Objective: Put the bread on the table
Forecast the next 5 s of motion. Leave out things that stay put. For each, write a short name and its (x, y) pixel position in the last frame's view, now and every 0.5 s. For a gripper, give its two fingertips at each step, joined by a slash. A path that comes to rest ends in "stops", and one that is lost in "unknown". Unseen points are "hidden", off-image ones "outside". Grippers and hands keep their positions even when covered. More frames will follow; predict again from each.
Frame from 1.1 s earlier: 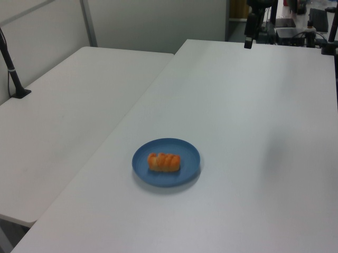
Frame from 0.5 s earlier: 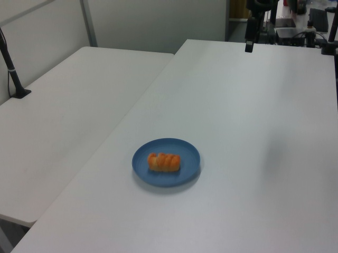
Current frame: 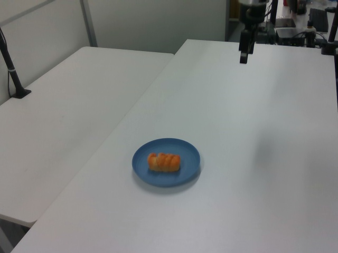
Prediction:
golden bread roll: (164, 162) (164, 162) (164, 162) (164, 162) (164, 162) (164, 162) (164, 162) (163, 161) (165, 157) (161, 164) (156, 187)
gripper: (249, 54)/(243, 63) (231, 64)/(226, 74) (195, 87)/(189, 99) (172, 117)/(166, 130) (164, 145)/(159, 161) (165, 151)/(161, 168) (166, 155)/(162, 170) (164, 161)/(162, 167) (166, 156)/(163, 161) (161, 162)/(157, 168) (157, 186)/(153, 193)

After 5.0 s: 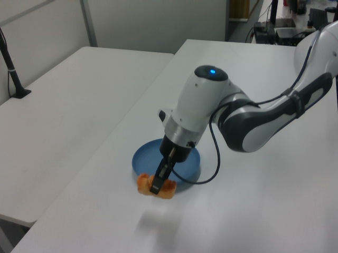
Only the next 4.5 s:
golden bread roll: (156, 186) (154, 198) (155, 204) stops
gripper: (157, 185)/(153, 192) (155, 195)/(150, 204) (158, 198)/(151, 210) (158, 188)/(147, 205) (169, 131)/(157, 145) (211, 80)/(196, 91) (258, 53)/(242, 62) (260, 43)/(248, 51) (252, 45)/(245, 53) (251, 44)/(244, 52)

